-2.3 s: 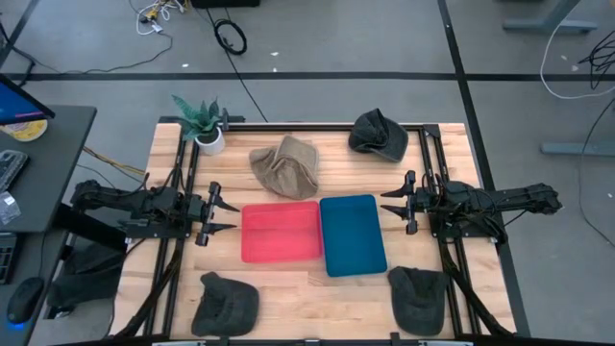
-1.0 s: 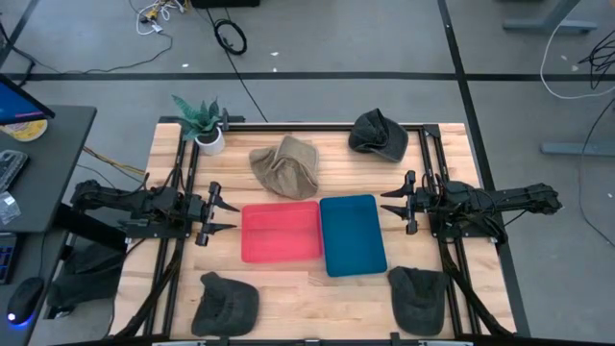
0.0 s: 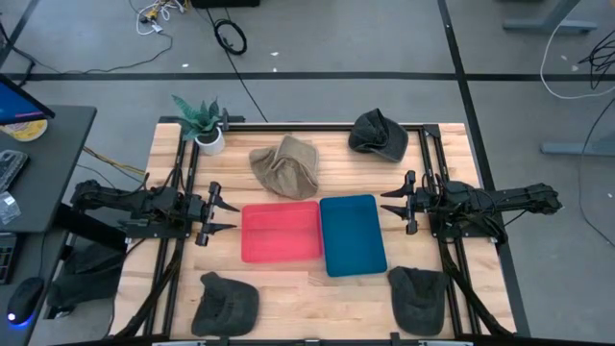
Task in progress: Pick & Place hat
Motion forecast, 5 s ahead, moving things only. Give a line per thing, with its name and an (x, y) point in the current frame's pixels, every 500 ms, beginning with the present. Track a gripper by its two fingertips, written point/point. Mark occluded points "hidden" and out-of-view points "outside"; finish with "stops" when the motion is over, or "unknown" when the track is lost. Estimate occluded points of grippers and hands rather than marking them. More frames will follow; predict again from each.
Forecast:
robot's right gripper: (380, 206)/(380, 196) (380, 206)/(380, 196) (380, 206)/(380, 196) (380, 206)/(380, 196) (380, 206)/(380, 196) (403, 186)/(404, 175) (463, 163)/(460, 152) (471, 161)/(466, 150) (493, 158)/(484, 146) (494, 145)/(483, 133) (566, 131)/(550, 115)

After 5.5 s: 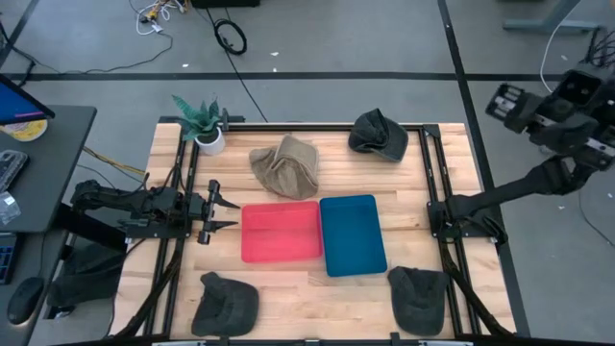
dark gray baseball cap: (418, 300) (418, 300) (418, 300) (418, 300) (418, 300) (418, 300) (418, 300) (418, 301) (415, 304) (410, 299) (391, 270)
robot's right gripper: (529, 132)/(506, 122) (434, 180)/(422, 176) (400, 271)/(396, 261) (419, 306)/(420, 293) (422, 314)/(423, 302) (420, 309)/(421, 298) (420, 309)/(421, 299) (421, 309)/(422, 299) (423, 308)/(423, 308) (418, 315)/(418, 315) (392, 273)/(392, 273)

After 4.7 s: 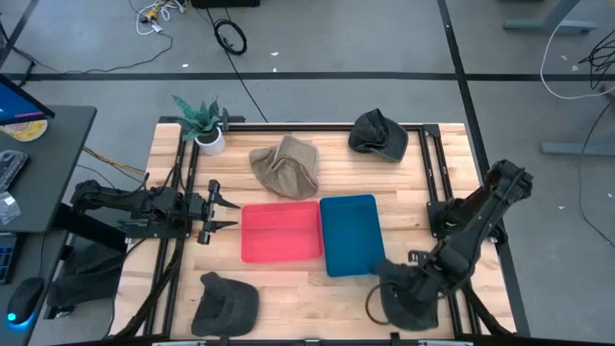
dark gray baseball cap: (407, 295) (378, 254) (364, 246) (356, 247) (350, 247) stops
robot's right gripper: (413, 298)/(413, 298) (379, 255)/(379, 255) (362, 239)/(362, 239) (355, 246)/(355, 246) (351, 253)/(351, 250) (350, 254)/(349, 249) (348, 249)/(346, 236) (322, 199)/(324, 185) (329, 170)/(333, 159) (362, 153)/(368, 144) (365, 151)/(372, 144)

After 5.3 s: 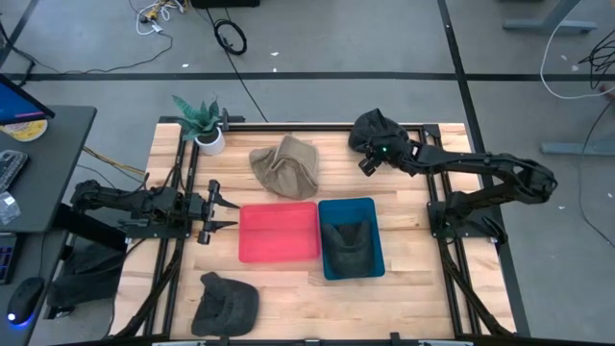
black baseball cap: (379, 136) (379, 136) (379, 136) (379, 136) (374, 133) (364, 128) (353, 122) (342, 159) (355, 184) (358, 204) (353, 224)
robot's right gripper: (367, 149)/(374, 142) (371, 154)/(378, 147) (375, 153)/(381, 147) (379, 156)/(385, 150) (384, 152)/(385, 152) (374, 143)/(374, 143) (362, 136)/(362, 136) (355, 179)/(355, 179) (367, 207)/(367, 207) (369, 219)/(369, 219) (363, 241)/(363, 241)

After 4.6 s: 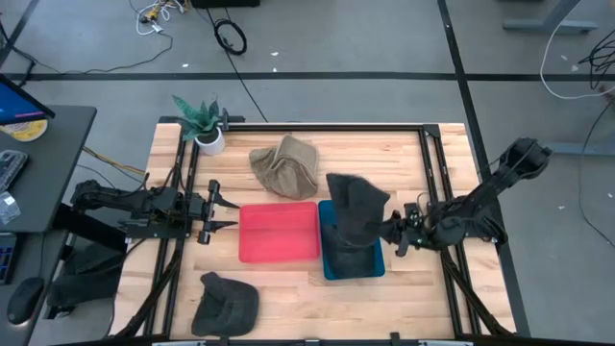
black baseball cap: (357, 208) (352, 228) (350, 233) (348, 236) (347, 238) (349, 241) stops
robot's right gripper: (367, 225)/(367, 225) (362, 242)/(362, 242) (357, 248)/(357, 248) (357, 249)/(357, 248) (356, 250)/(356, 249) (353, 257)/(354, 254) (356, 268)/(355, 259) (371, 253)/(372, 245) (384, 234)/(387, 227) (377, 231)/(379, 225) (365, 228)/(368, 222)

